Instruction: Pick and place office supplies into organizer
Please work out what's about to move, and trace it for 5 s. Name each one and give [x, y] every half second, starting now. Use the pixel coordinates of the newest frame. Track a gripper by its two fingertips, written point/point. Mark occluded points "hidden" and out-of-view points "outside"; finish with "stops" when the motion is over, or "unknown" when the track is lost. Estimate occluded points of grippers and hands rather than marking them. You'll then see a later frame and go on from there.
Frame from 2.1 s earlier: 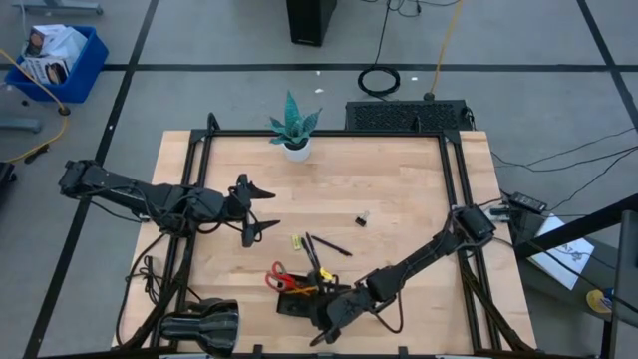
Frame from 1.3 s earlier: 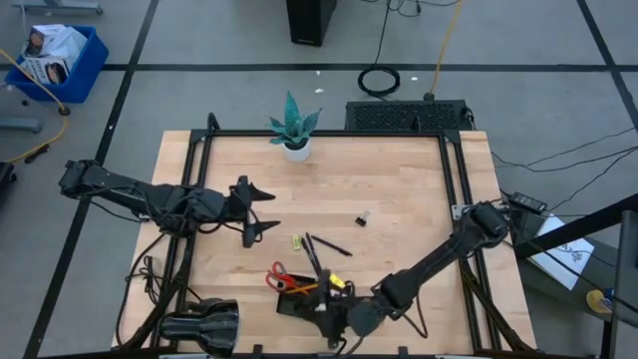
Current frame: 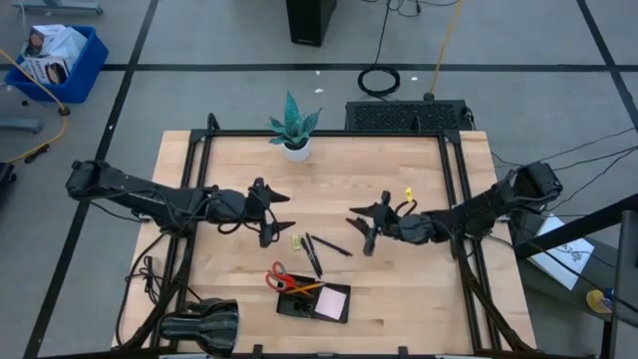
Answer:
black pen: [331, 245] [331, 245] [331, 245] [331, 245] [331, 245] [327, 251] [330, 241] [325, 236] [323, 242] [320, 244] [318, 244]
robot's left gripper: [291, 200]/[296, 222] [289, 205]/[292, 227] [289, 203]/[292, 226] [289, 204]/[292, 226] [289, 204]/[292, 226] [289, 204]/[292, 226] [289, 204]/[293, 225] [289, 211]/[294, 229] [288, 223]/[294, 232] [297, 230]/[302, 236] [302, 240]/[307, 245]
robot's right gripper: [346, 218]/[349, 210] [351, 231]/[352, 222] [346, 249]/[348, 239] [346, 255]/[347, 246] [340, 258]/[342, 249] [342, 254]/[343, 252] [340, 245]/[341, 243] [336, 238]/[337, 235] [334, 244]/[334, 240] [327, 243]/[327, 240] [327, 244]/[327, 241]

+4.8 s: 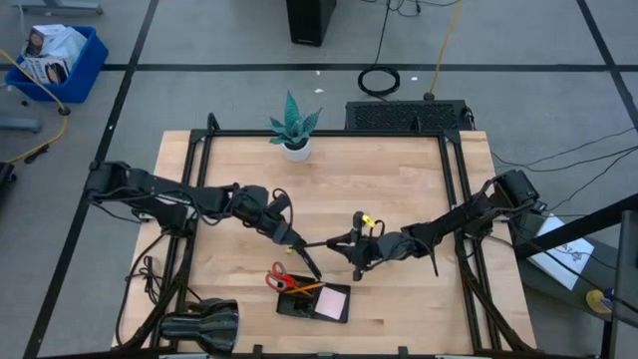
black pen: [318, 244] [318, 244] [318, 243] [318, 243] [318, 243] [318, 242] [322, 236] [331, 220] stops
robot's left gripper: [300, 238]/[306, 243] [302, 243]/[307, 247] [303, 244]/[305, 246] [304, 245]/[305, 245] [305, 244]/[305, 245] [305, 244]/[305, 245] [308, 238]/[308, 239] [316, 225]/[316, 226] [318, 218]/[318, 219] stops
robot's right gripper: [327, 244]/[327, 241] [327, 243]/[327, 240] [327, 243]/[327, 240] [327, 243]/[327, 240] [327, 243]/[327, 239] [326, 244]/[326, 237] [337, 235]/[339, 222] [362, 223]/[362, 211] [355, 218]/[354, 207] [344, 214]/[342, 203] [343, 212]/[342, 209]

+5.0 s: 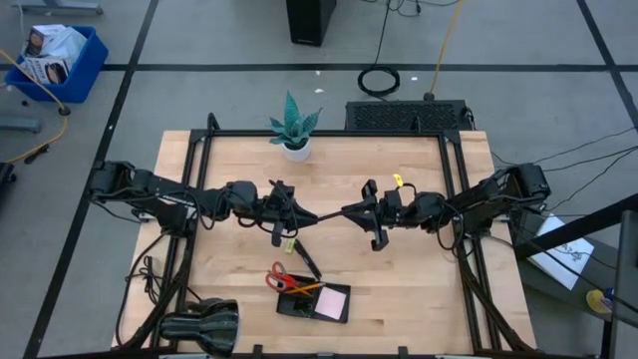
black pen: [332, 215] [327, 220] [323, 237] [320, 259] [314, 270] [307, 275] [301, 279] stops
robot's left gripper: [318, 218]/[318, 220] [318, 216]/[317, 220] [311, 204]/[312, 215] [296, 186]/[299, 198] [289, 179]/[292, 192] [289, 180]/[292, 193] [289, 180]/[291, 194] [288, 181]/[291, 194] [291, 187]/[297, 199] [307, 192]/[313, 199] [325, 195]/[335, 204]
robot's right gripper: [343, 212]/[342, 209] [342, 213]/[342, 211] [342, 231]/[341, 228] [327, 257]/[326, 254] [322, 270]/[322, 267] [307, 278]/[307, 276] [304, 283]/[302, 279] [304, 273]/[302, 268] [329, 262]/[327, 257] [375, 238]/[374, 233] [393, 235]/[392, 230]

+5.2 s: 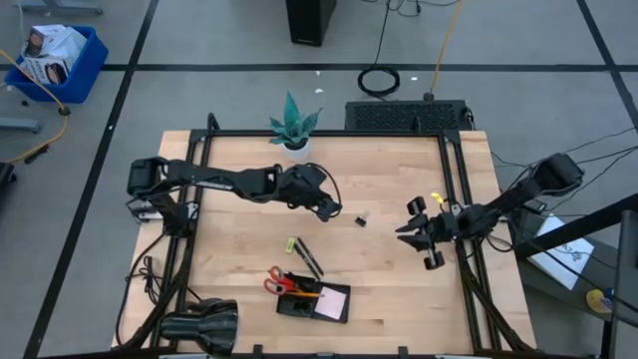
robot's left gripper: [330, 197]/[340, 206] [336, 198]/[347, 207] [342, 197]/[352, 206] [348, 212]/[357, 218] [335, 203]/[350, 210] [339, 208]/[354, 215] [344, 205]/[359, 214] [345, 212]/[359, 221] [350, 214]/[365, 225] stops
robot's right gripper: [397, 237]/[396, 232] [399, 215]/[400, 210] [397, 216]/[398, 212] [395, 219]/[395, 214] stops

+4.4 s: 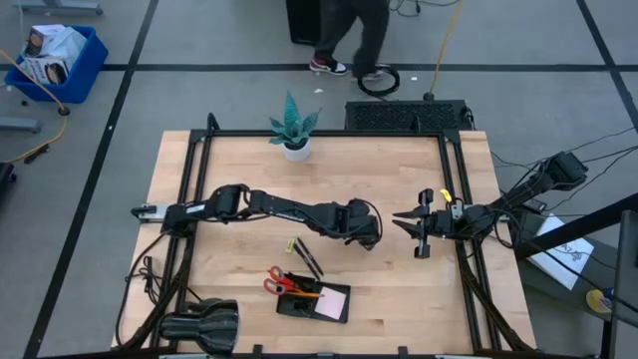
black binder clip: hidden hidden hidden hidden hidden hidden [333, 252] [318, 257] [305, 263] [302, 265] [302, 268]
robot's left gripper: [352, 216]/[366, 227] [354, 214]/[368, 225] [353, 215]/[367, 225] [355, 218]/[361, 223] [358, 222]/[364, 228] [349, 227]/[353, 236] [344, 242]/[349, 252] [315, 254]/[313, 266] [307, 255]/[305, 267] [302, 266]/[300, 278] [302, 267]/[300, 279]

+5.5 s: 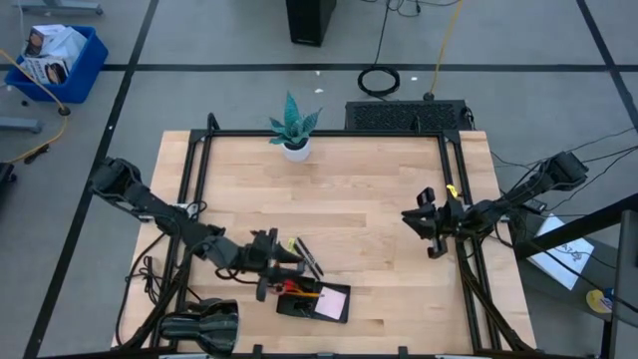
black binder clip: [304, 267] [307, 267] [309, 268] [309, 269] [309, 268] [309, 267] [309, 267] [309, 268] [307, 267] [313, 263] [317, 275]
robot's left gripper: [304, 263]/[303, 273] [305, 267]/[304, 274] [304, 270]/[304, 275] [304, 272]/[303, 277] [304, 272]/[303, 277] [305, 268]/[305, 273] [305, 268]/[305, 274] [305, 267]/[305, 273] [304, 266]/[303, 280] [302, 264]/[300, 285] [291, 235]/[291, 261]
robot's right gripper: [401, 219]/[401, 214] [374, 234]/[374, 229] [345, 263]/[344, 256] [328, 268]/[325, 254] [325, 270]/[321, 257] [313, 272]/[309, 260] [312, 268]/[310, 263] [311, 266]/[311, 265] [311, 263]/[311, 263] [321, 260]/[321, 260] [324, 272]/[324, 272]

